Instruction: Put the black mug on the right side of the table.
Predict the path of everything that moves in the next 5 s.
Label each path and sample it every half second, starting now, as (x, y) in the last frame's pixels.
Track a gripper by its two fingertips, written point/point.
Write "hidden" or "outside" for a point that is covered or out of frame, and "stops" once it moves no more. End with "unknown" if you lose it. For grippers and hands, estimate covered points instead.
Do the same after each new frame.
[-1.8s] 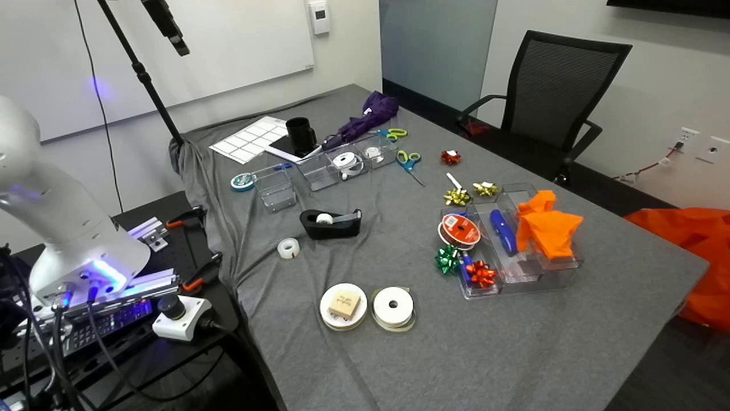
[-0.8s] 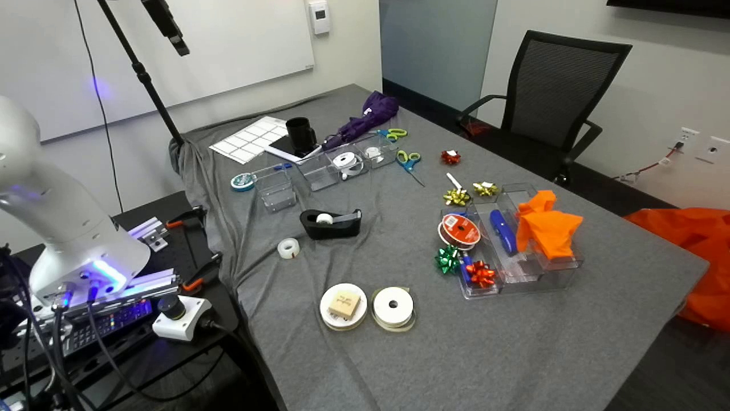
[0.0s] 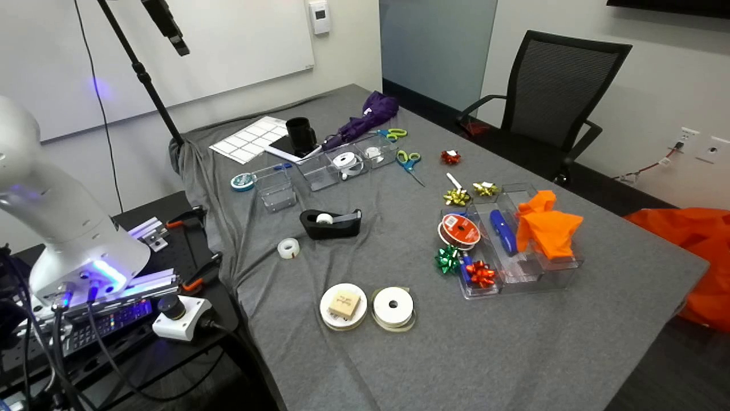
gripper: (187, 51)/(179, 36) (187, 51)/(179, 36) (187, 51)/(179, 36) (187, 51)/(179, 36) (187, 51)/(179, 36) (184, 48)/(179, 32) (192, 44)/(202, 23) (228, 53)/(248, 33) (239, 55)/(262, 37) (247, 62)/(273, 47) (272, 78)/(299, 70)

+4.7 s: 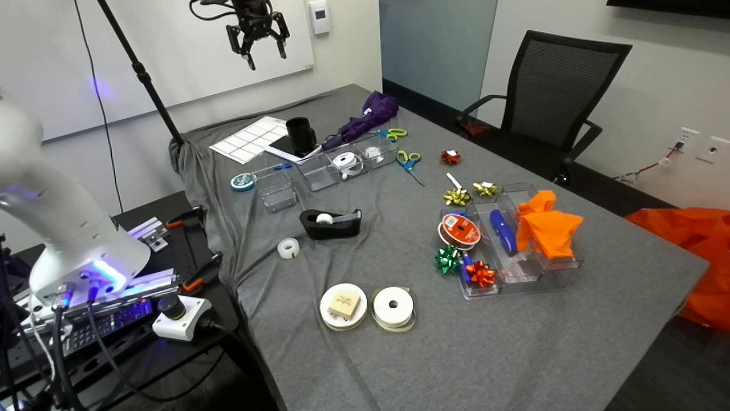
gripper: (255, 67)/(283, 56) (278, 85)/(304, 78) (299, 102)/(320, 92) (304, 107)/(324, 97) (301, 112)/(318, 102) (301, 124)/(315, 113) (298, 136)/(313, 125) (301, 141)/(316, 129) (303, 146)/(315, 137) (309, 146)/(313, 143) (310, 145)/(313, 143)

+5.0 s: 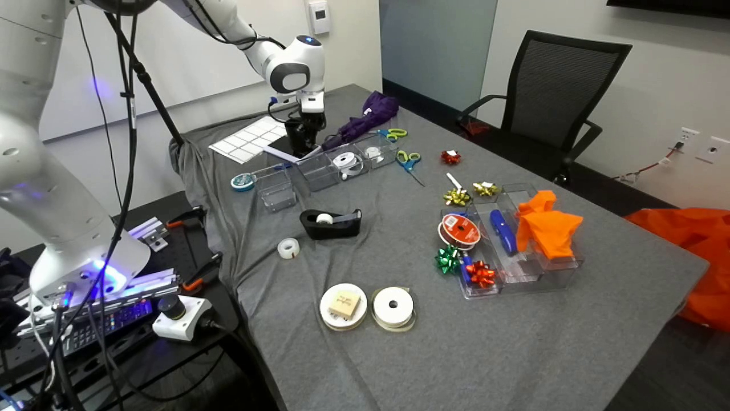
black mug: (300, 137) (298, 127) (297, 116) (303, 106) (312, 104) (320, 109) (328, 117) (338, 130) (352, 149) (362, 164) (362, 172)
gripper: (310, 145)/(313, 143) (307, 140)/(310, 138) (309, 126)/(312, 123) (315, 117)/(317, 114) (328, 116)/(332, 112) (328, 119)/(332, 116) (333, 124)/(336, 121) (355, 146)/(358, 143) (364, 174)/(368, 171) (371, 181)/(375, 179) (369, 186)/(373, 183)

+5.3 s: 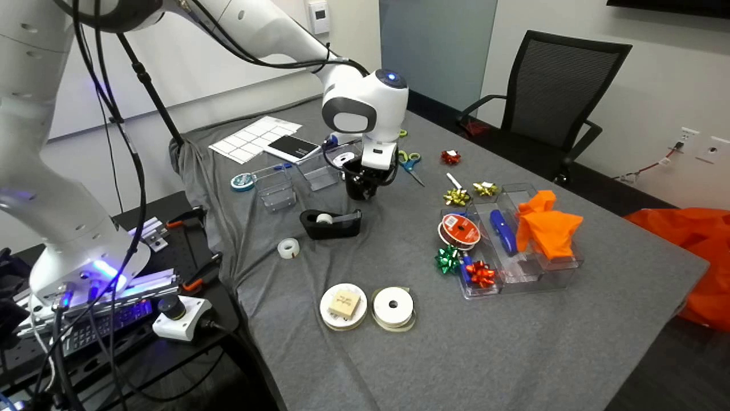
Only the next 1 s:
gripper: (368, 197)/(372, 194) (375, 201)/(383, 196) (373, 203)/(393, 189)

